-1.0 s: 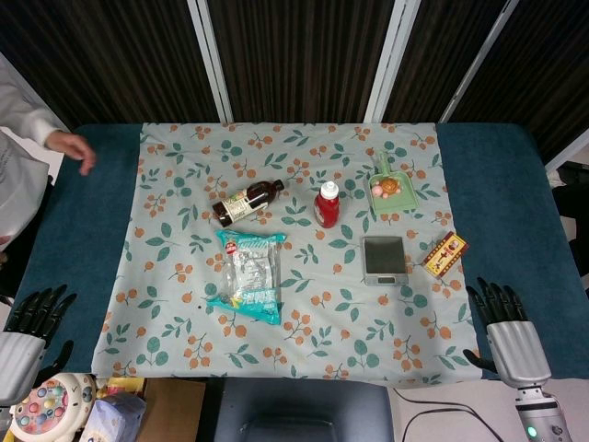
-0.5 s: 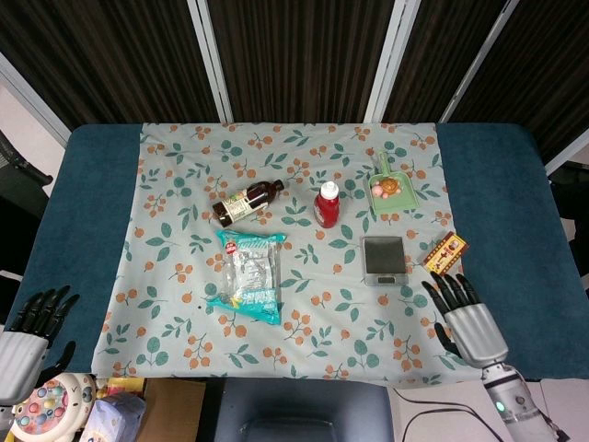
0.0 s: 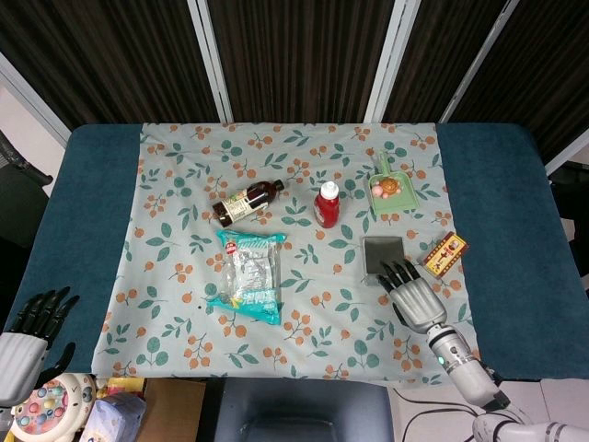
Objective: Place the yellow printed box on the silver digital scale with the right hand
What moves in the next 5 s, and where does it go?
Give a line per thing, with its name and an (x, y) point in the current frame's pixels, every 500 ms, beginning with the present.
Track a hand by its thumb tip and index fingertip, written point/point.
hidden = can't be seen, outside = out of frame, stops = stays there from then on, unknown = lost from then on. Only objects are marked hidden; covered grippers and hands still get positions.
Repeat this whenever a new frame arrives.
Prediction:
yellow printed box: (445, 254) (445, 254) (445, 254) (445, 254) (445, 254) (445, 254) (445, 254) (443, 252) (431, 250) (406, 246) (391, 255)
right robot hand: (394, 304)/(378, 276) (387, 303)/(374, 279) (384, 302)/(370, 278) (383, 301)/(368, 278) (383, 301)/(368, 277) (417, 295)/(400, 257) (443, 274)/(431, 237) (442, 265)/(436, 235) (431, 264)/(425, 234) (408, 261)/(401, 229) (392, 269)/(385, 236)

